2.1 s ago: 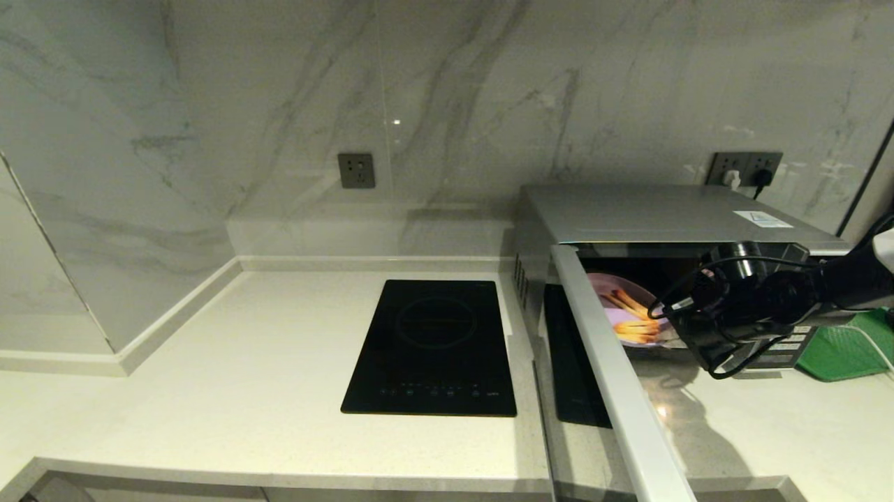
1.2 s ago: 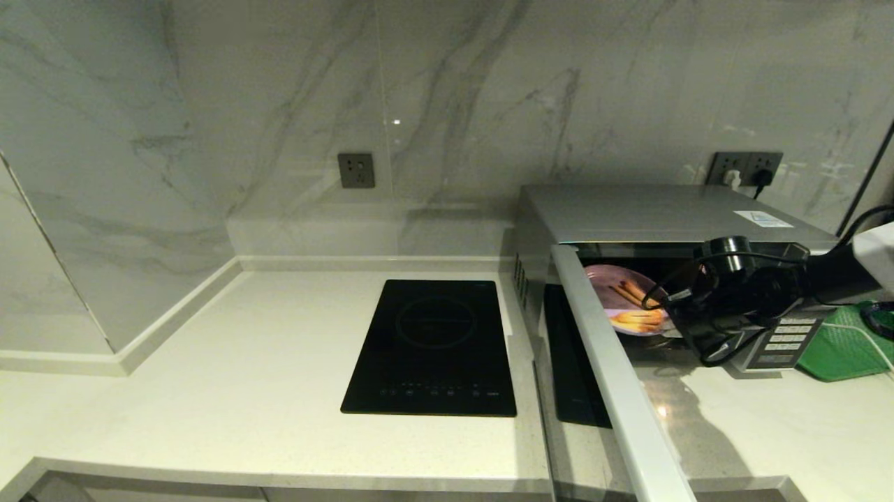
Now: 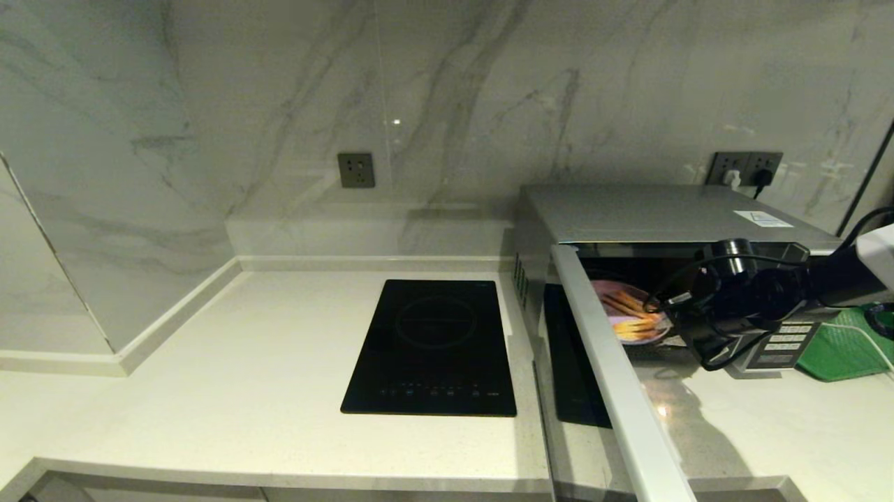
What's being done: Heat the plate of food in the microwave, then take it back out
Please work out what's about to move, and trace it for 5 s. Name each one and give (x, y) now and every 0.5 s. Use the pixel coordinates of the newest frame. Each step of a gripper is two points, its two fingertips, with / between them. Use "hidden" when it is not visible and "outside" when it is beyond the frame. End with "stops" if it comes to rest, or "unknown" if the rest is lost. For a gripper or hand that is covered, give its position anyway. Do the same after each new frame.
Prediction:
microwave door: (594, 390) (594, 390) (594, 390) (594, 390) (594, 390) (594, 390) (594, 390) (594, 390) (604, 395) (635, 401) (669, 395)
robot's right gripper: (662, 327)/(669, 337) (658, 313)/(680, 345) (678, 323)/(711, 366) (754, 357)/(776, 382) (824, 331)/(826, 332) (794, 325)/(796, 325) (683, 334)/(685, 333) (635, 385)/(638, 384) (619, 470)/(622, 470) outside (715, 425)/(718, 426)

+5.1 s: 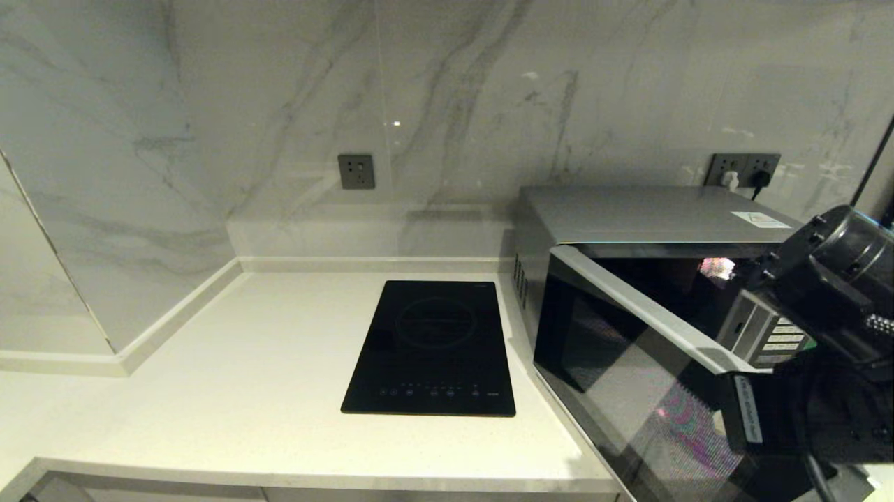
microwave door: (673, 395) (693, 367) (689, 335) (676, 318) (680, 321) (671, 313) (665, 308) stops
robot's right gripper: (724, 417)/(727, 417) (779, 356)/(781, 357) (798, 333)/(800, 334) (821, 301)/(823, 302) (799, 285)/(801, 286) (782, 264)/(783, 265) (754, 255)/(756, 256) (683, 285)/(685, 286) (612, 303)/(613, 304) (572, 262)/(574, 262) (565, 257)/(567, 257)

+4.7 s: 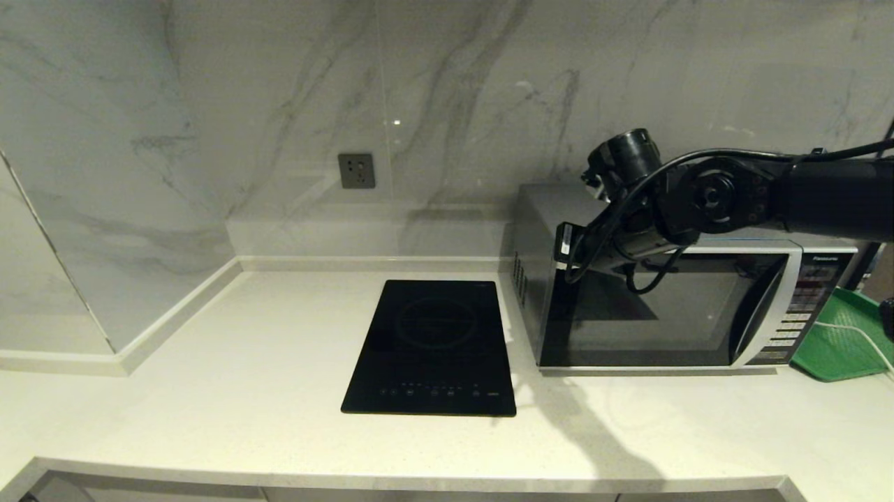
robot's right gripper: (566, 261)/(567, 261) (569, 248)/(570, 248) (589, 252)/(590, 253) (759, 222)/(761, 222) outside outside outside outside outside outside outside

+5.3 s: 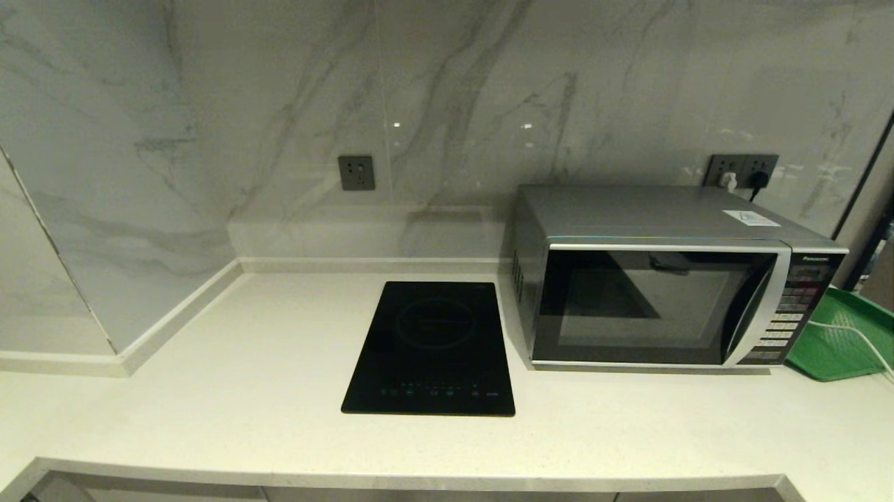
robot's right gripper: outside outside outside outside outside (817, 220)/(856, 217) (743, 291)/(813, 290) (747, 303)/(826, 313) (759, 290)/(837, 302) (756, 284)/(830, 298) (759, 279)/(830, 295)

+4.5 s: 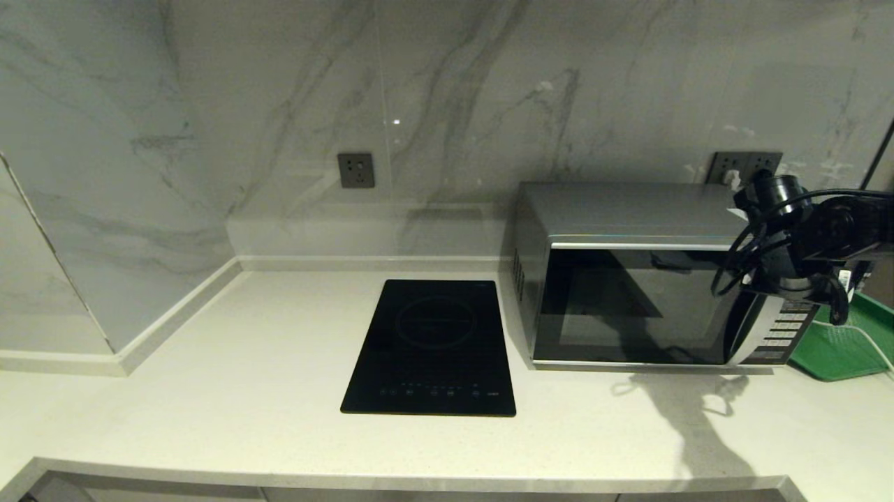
microwave door: (661, 304) (661, 304) (661, 304) (661, 304) (662, 304) (668, 308) (675, 311) (689, 321) (706, 336) (712, 343) (716, 347)
robot's right gripper: (756, 284)/(829, 297) (760, 280)/(831, 296) (770, 292)/(844, 312) (788, 290)/(864, 313) (756, 285)/(830, 304) (779, 286)/(853, 307) (794, 295)/(870, 320) (836, 299)/outside (752, 334)/(837, 354) (818, 301)/(846, 303) outside

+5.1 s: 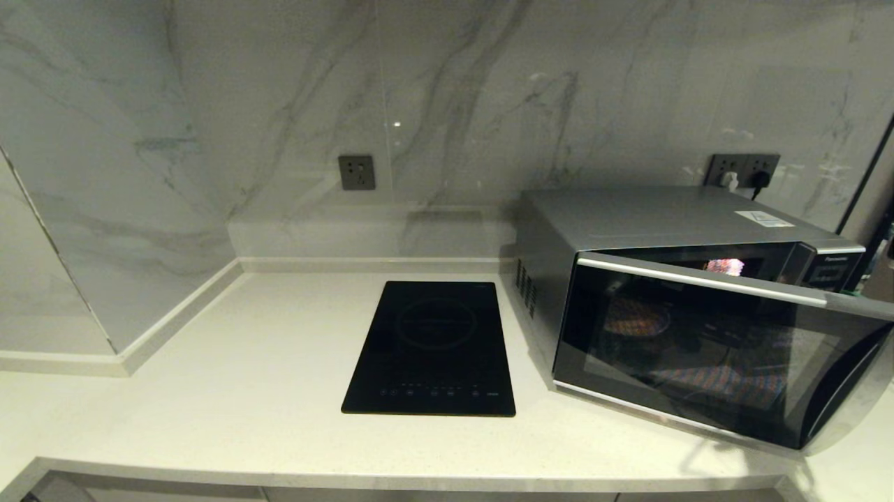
microwave door: (717, 347) (717, 349) (720, 361) (723, 374) (719, 387) (698, 398) (677, 410) (657, 410) (665, 411) (688, 411) (698, 409)
robot's right gripper: outside (864, 297)/(866, 298) (861, 319)/(863, 319) (892, 318)/outside outside outside outside (842, 356)/(844, 357) (783, 349)/(784, 351) (773, 362)/(774, 363) (773, 385)/(774, 387)

